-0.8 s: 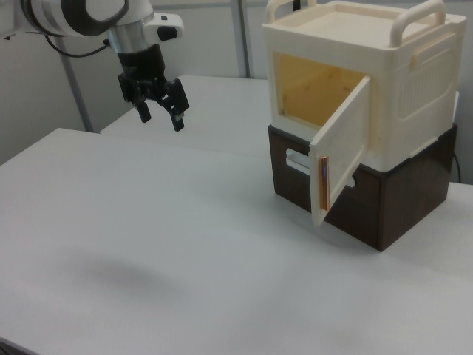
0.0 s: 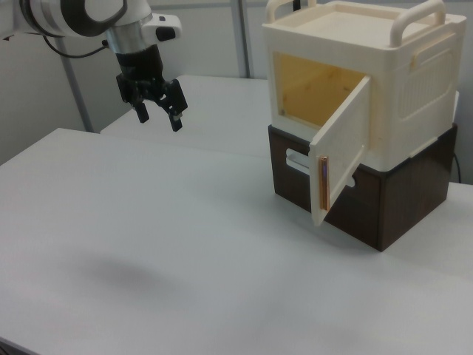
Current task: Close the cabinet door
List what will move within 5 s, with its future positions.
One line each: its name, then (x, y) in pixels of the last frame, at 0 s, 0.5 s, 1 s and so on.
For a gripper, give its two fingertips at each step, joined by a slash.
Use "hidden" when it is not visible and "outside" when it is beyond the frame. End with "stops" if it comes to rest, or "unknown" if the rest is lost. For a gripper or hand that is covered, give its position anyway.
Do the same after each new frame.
cream cabinet door with copper handle: (341, 147) (341, 147) (341, 147) (341, 147) (341, 147) (341, 147) (340, 147) (329, 143) (318, 139) (317, 127) (319, 114)
gripper: (178, 129)/(148, 122) (191, 129)/(157, 123) (220, 123)/(196, 119) (247, 106)/(246, 106) (293, 90)/(292, 90) (332, 93)/(332, 92) (357, 115)/(357, 114) (366, 152)/(366, 152) (353, 165)/(352, 165) (312, 138)/(312, 138) (299, 106)/(299, 106)

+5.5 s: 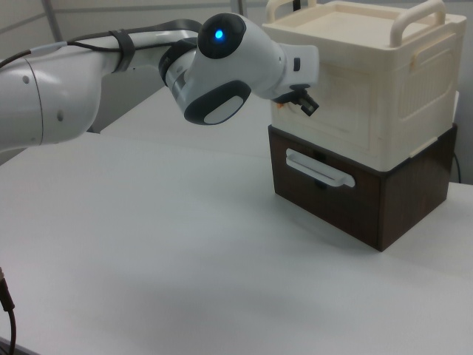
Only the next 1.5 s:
gripper: (309, 103)/(309, 103) (266, 117)/(266, 117) (197, 136)/(176, 127) (162, 131)/(131, 121)

